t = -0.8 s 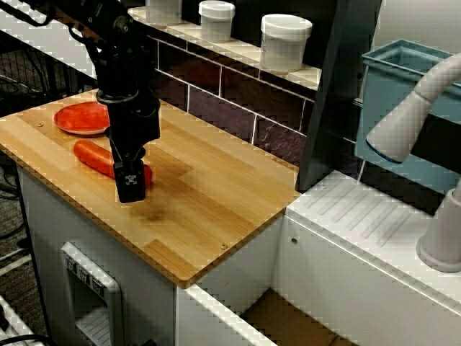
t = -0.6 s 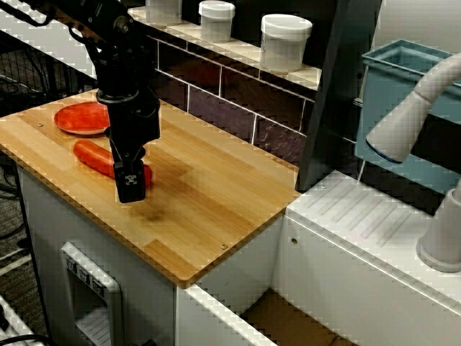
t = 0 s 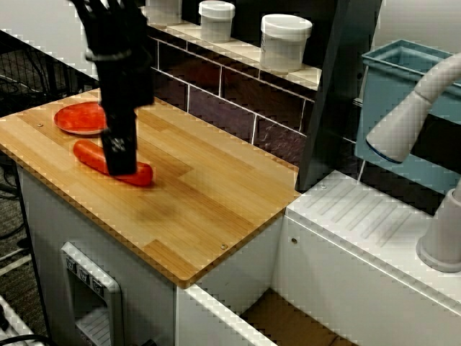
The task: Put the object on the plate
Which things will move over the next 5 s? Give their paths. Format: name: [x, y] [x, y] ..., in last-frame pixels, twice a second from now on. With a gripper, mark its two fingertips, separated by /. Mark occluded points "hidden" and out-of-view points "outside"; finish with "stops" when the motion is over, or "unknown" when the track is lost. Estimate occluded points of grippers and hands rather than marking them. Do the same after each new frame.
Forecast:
red toy sausage: [113, 164] [113, 164] [113, 164] [113, 164] [113, 164] [105, 167] [96, 154] [84, 114] [73, 75] [80, 83] [87, 92]
black robot gripper: [122, 173]/[131, 147] [112, 155]/[126, 130] [101, 149]/[122, 126] [97, 152]/[121, 131] [98, 174]/[122, 151] [104, 184]/[122, 165] [103, 174]/[117, 157] [94, 133]/[103, 117] [84, 92]/[89, 78] [91, 101]/[97, 86] [98, 109]/[104, 94]

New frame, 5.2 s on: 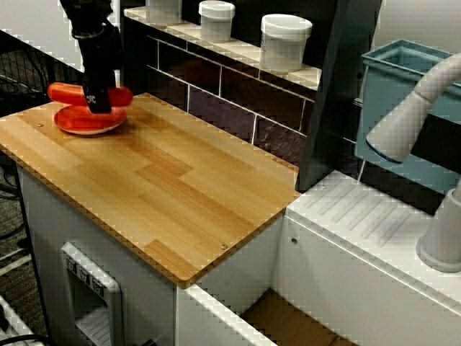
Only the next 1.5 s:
red toy sausage: [90, 95] [97, 114] stops
black robot gripper: [101, 112]/[107, 97] [100, 123]/[106, 109] stops

